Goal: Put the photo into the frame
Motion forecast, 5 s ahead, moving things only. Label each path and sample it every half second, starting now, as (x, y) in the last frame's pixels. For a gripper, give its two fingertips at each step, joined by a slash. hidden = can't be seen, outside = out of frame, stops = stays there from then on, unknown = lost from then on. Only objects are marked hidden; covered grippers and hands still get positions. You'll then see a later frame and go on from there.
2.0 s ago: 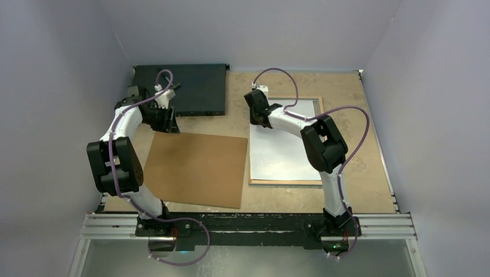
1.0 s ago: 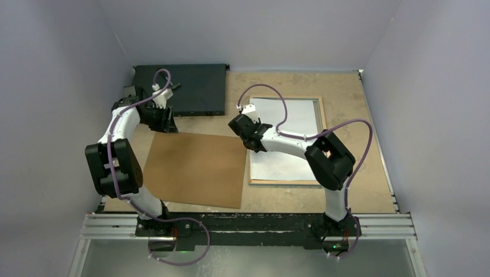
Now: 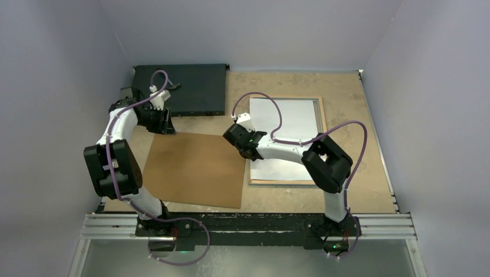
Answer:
robot's right gripper: (251, 146)/(255, 145) (254, 144)/(257, 143) (253, 145)/(257, 144) (252, 147)/(256, 146) (252, 148)/(257, 146) (251, 148)/(256, 146) (251, 148)/(255, 147) (257, 150)/(260, 149) (249, 137)/(256, 135) (248, 100)/(255, 99) (255, 96)/(258, 95)

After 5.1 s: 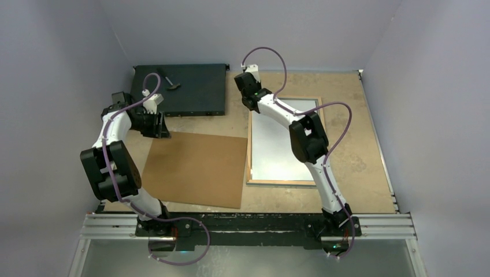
robot's left gripper: (164, 135)/(170, 136) (163, 136)/(169, 137) (162, 136)/(169, 137) (160, 136)/(167, 137) (130, 149)/(139, 151) (131, 167)/(140, 171) (131, 166)/(139, 170) (131, 166)/(140, 170) (131, 165)/(140, 170) (127, 158)/(135, 163) (131, 153)/(137, 158)
robot's right gripper: (256, 95)/(259, 95) (260, 99)/(263, 99) (264, 102)/(266, 102) (253, 94)/(263, 93) (215, 147)/(233, 143) (228, 158)/(247, 155) (223, 165)/(242, 162) (224, 166)/(244, 164) (230, 167)/(251, 165) (227, 165)/(248, 164) (222, 158)/(242, 162)

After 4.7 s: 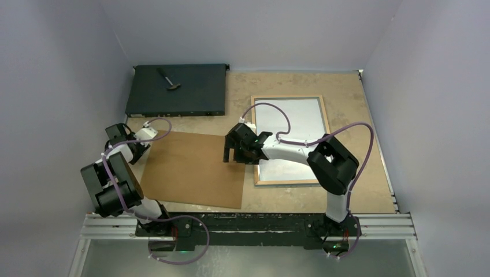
brown backing board: (196, 168) (192, 169) (191, 169) (194, 166) (200, 163) (205, 160) (205, 162) (205, 162) (211, 161) (219, 161) (221, 161)
wooden picture frame: (293, 140) (293, 140) (293, 140) (293, 140) (293, 140) (293, 140) (293, 140) (293, 140) (298, 140) (304, 139) (307, 138)
white photo sheet: (292, 139) (292, 139) (292, 139) (292, 139) (292, 139) (292, 139) (292, 139) (292, 139) (297, 139) (304, 139) (306, 138)
robot's left gripper: (129, 154)/(136, 159) (136, 149)/(142, 154) (144, 147)/(148, 150) (148, 149)/(150, 150) (155, 146)/(156, 148) (175, 143)/(175, 145) (185, 145)/(186, 146) (151, 138)/(156, 141) (152, 159)/(155, 162) (169, 154)/(172, 157) (168, 154)/(171, 157)
robot's right gripper: (225, 160)/(246, 162) (222, 157)/(242, 161) (222, 155)/(241, 161) (222, 152)/(240, 159) (230, 140)/(246, 150) (238, 135)/(253, 147) (249, 131)/(263, 142) (249, 135)/(265, 144) (249, 138)/(265, 147) (252, 145)/(268, 154) (258, 137)/(276, 144)

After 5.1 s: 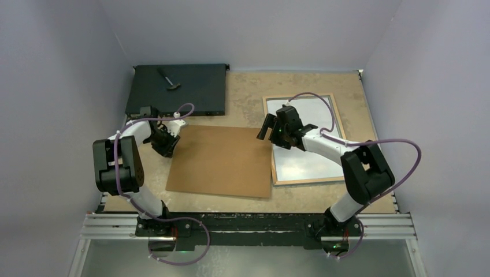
brown backing board: (221, 161) (221, 161) (220, 160) (220, 157) (226, 156) (233, 157) stops
robot's left gripper: (168, 154)/(171, 156) (168, 154)/(171, 156) (168, 154)/(171, 156) (169, 154)/(171, 156) (173, 153)/(175, 155) (188, 148)/(190, 150) (184, 148)/(186, 150) (183, 149)/(185, 151) (184, 148)/(186, 151) stops
robot's right gripper: (258, 137)/(276, 143) (256, 135)/(273, 141) (254, 133)/(270, 138) (253, 128)/(268, 136) (260, 122)/(271, 132) (274, 121)/(283, 134) (280, 128)/(293, 138) (282, 147)/(293, 154) (279, 145)/(288, 151) (278, 149)/(287, 155) (276, 147)/(282, 153)

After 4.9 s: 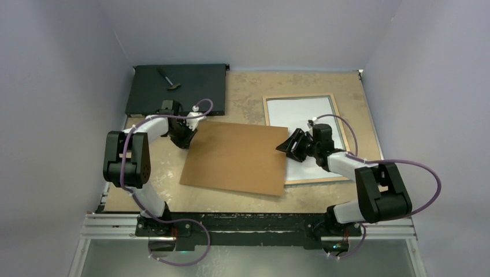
brown backing board: (237, 157) (235, 148) (236, 136) (229, 110) (213, 94) (207, 90) (211, 91) (218, 90) (226, 93) (227, 83) (225, 80)
robot's left gripper: (187, 147)/(189, 149) (188, 144)/(190, 147) (178, 112)/(188, 133) (179, 129)/(183, 158) (183, 108)/(188, 127) (186, 107)/(188, 112) (193, 102)/(193, 103) (200, 91)/(200, 92) (204, 98)/(204, 99) (216, 76)/(217, 77) (222, 70)/(222, 71)
robot's right gripper: (276, 148)/(282, 153) (264, 144)/(265, 145) (263, 123)/(263, 123) (260, 104)/(260, 104) (246, 90)/(246, 90) (240, 89)/(240, 89) (239, 89)/(242, 100) (247, 92)/(251, 107) (265, 96)/(270, 111) (284, 99)/(295, 108) (277, 111)/(285, 113)

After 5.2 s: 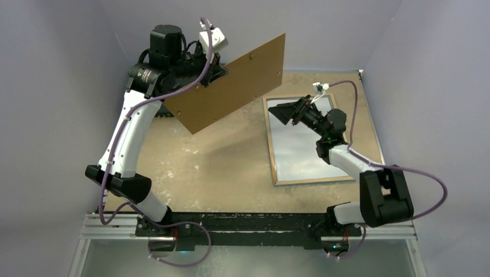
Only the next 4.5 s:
brown backing board: (227, 83) (228, 84) (227, 74) (228, 69) (225, 73) (226, 75) (265, 67) (303, 66) (327, 70) (344, 73)
robot's left gripper: (227, 69)/(228, 70) (228, 70)/(229, 71) (218, 50)/(219, 51) (215, 47)/(215, 47) (198, 46)/(199, 46) (186, 55)/(191, 54) (180, 89)/(196, 96) (214, 110)/(226, 124) (255, 126)/(269, 137) (261, 131)/(270, 137)
robot's right gripper: (269, 108)/(276, 105) (246, 125)/(251, 123) (245, 117)/(250, 119) (243, 96)/(245, 97) (251, 92)/(251, 93) (252, 90)/(252, 90) (275, 69)/(275, 69) (325, 69)/(325, 69) (355, 74)/(355, 74) (355, 74)/(356, 74)

